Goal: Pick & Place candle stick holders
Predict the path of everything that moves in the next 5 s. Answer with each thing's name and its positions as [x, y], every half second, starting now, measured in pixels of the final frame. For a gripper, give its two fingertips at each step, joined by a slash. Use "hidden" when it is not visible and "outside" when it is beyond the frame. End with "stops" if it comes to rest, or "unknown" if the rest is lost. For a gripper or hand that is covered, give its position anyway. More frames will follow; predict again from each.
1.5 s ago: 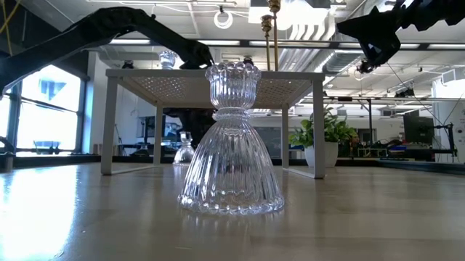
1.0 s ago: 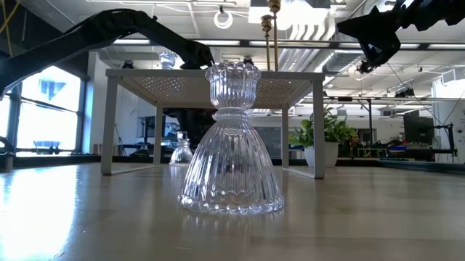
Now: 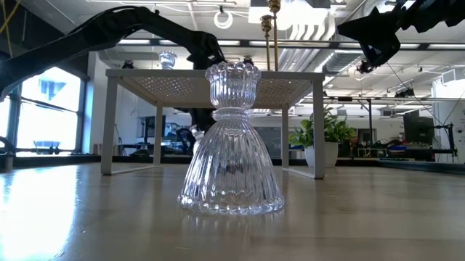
ribbed glass candle holder: [203, 142] hidden hidden hidden hidden [212, 15] [212, 5] hidden hidden [188, 20] [185, 26]
robot's left gripper: [199, 126]/[200, 125] [200, 115]/[201, 115] [212, 96]/[213, 96] [214, 72]/[215, 71] [208, 31]/[209, 30] [193, 5]/[194, 4] outside outside outside outside [168, 1]/outside
robot's right gripper: outside/[338, 28] outside/[338, 28] outside/[338, 28] outside/[338, 29] outside/[337, 29] [354, 2]/[336, 31] [355, 5]/[336, 33] [355, 10]/[337, 36] [351, 14]/[334, 37] stops

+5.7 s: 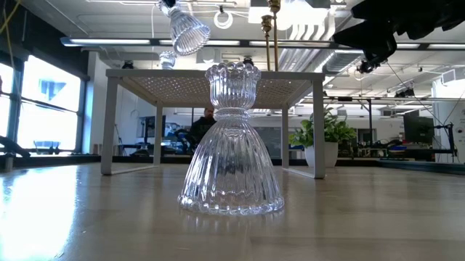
ribbed glass candle holder: [185, 27] [173, 33] [161, 40] [157, 45] [158, 48] [158, 49] [158, 50] [158, 48] [157, 45] [156, 46] [149, 52]
robot's left gripper: [168, 2]/[169, 1] [169, 6]/[169, 6] [144, 20]/[144, 20] [145, 22]/[145, 22] [147, 29]/[147, 28] [148, 32]/[148, 31] [148, 31]/[148, 31] [145, 27]/[145, 26] [145, 24]/[145, 23] [145, 23]/[145, 22] [137, 37]/[137, 36]
robot's right gripper: [351, 14]/[334, 37] [352, 17]/[335, 39] [349, 18]/[334, 41] [347, 19]/[333, 41] [348, 19]/[333, 41] [347, 19]/[333, 41] [347, 19]/[333, 41] [346, 20]/[333, 42] [343, 21]/[332, 42] [344, 22]/[332, 43] [340, 24]/[331, 45]

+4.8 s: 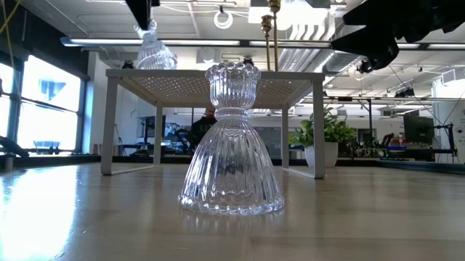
ribbed glass candle holder: [155, 48] [141, 57] [149, 49] [151, 50] [150, 53] [149, 54] [151, 53] [153, 54] [161, 56] stops
robot's left gripper: [145, 27]/[144, 26] [135, 40]/[134, 39] [141, 29]/[140, 29] [142, 30]/[141, 29] [143, 34]/[143, 34] [144, 36]/[142, 34] [149, 35]/[147, 33] [155, 34]/[152, 31] [163, 35]/[159, 29] [159, 34]/[155, 28] outside
robot's right gripper: [343, 21]/[332, 44] [336, 26]/[330, 47] [335, 29]/[330, 49] [335, 32]/[330, 51] stops

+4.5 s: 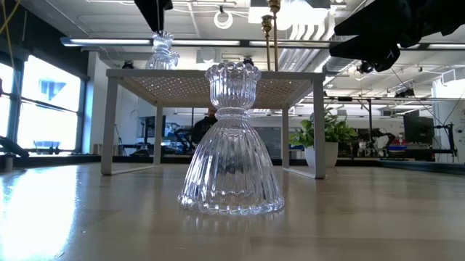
robot's left gripper: [159, 34]/[155, 28] outside outside outside outside outside outside outside outside outside outside
robot's right gripper: [335, 32]/[330, 51] [335, 33]/[330, 51] [350, 17]/[334, 40] outside/[328, 20] outside/[331, 16] outside/[332, 16] outside/[337, 12] [376, 8]/[362, 26] outside outside outside

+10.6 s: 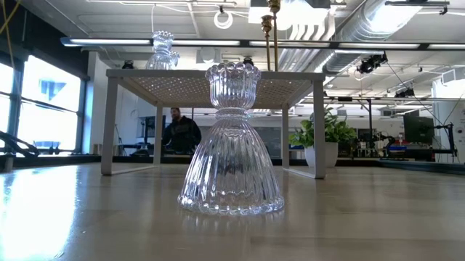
brass candlestick holder: hidden hidden hidden hidden hidden hidden hidden [452, 149] [307, 4] hidden hidden

